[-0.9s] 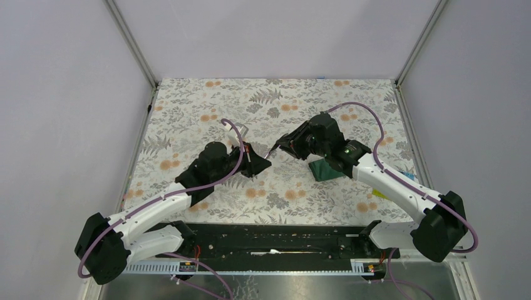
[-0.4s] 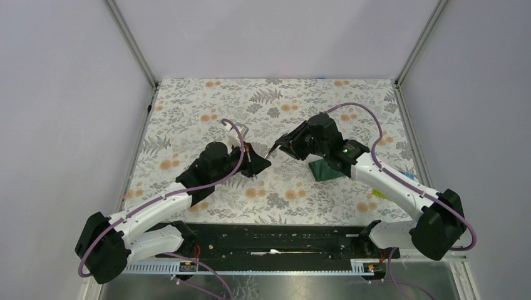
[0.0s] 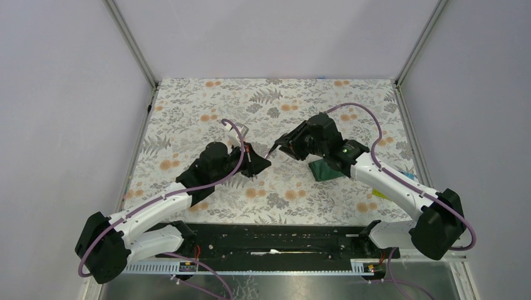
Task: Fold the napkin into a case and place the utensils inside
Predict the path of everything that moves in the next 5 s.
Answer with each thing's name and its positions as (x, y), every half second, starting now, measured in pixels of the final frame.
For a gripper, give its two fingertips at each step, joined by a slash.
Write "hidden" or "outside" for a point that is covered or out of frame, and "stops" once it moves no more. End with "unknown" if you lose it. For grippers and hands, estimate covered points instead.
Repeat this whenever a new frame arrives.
silver fork: (269, 154) (270, 154) (270, 154) (278, 157) (366, 157) (369, 158) (366, 160) (363, 162) (358, 163) (354, 165) (350, 167)
robot's left gripper: (270, 162)/(270, 162) (271, 163)/(271, 163) (271, 162)/(271, 162) (266, 160)/(276, 163) (291, 174)/(301, 174) (308, 182)/(314, 181) (313, 183)/(315, 181) (316, 182)/(317, 181) stops
robot's right gripper: (276, 141)/(280, 147) (275, 141)/(279, 146) (276, 142)/(278, 145) (287, 145)/(289, 148) (385, 144)/(387, 147) (386, 148)/(388, 151) (383, 148)/(385, 151) (374, 156)/(375, 159) (367, 161)/(368, 164) (357, 164)/(358, 168) (353, 164)/(354, 168)

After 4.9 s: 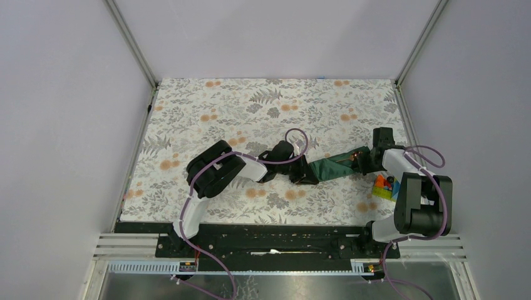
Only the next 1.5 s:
robot's left gripper: (317, 182)/(319, 181) (315, 183)/(317, 182) (297, 181)/(302, 180) (236, 88)/(258, 99)
robot's right gripper: (354, 165)/(354, 168) (352, 160)/(355, 171) (328, 132)/(345, 141) (369, 118)/(396, 113)

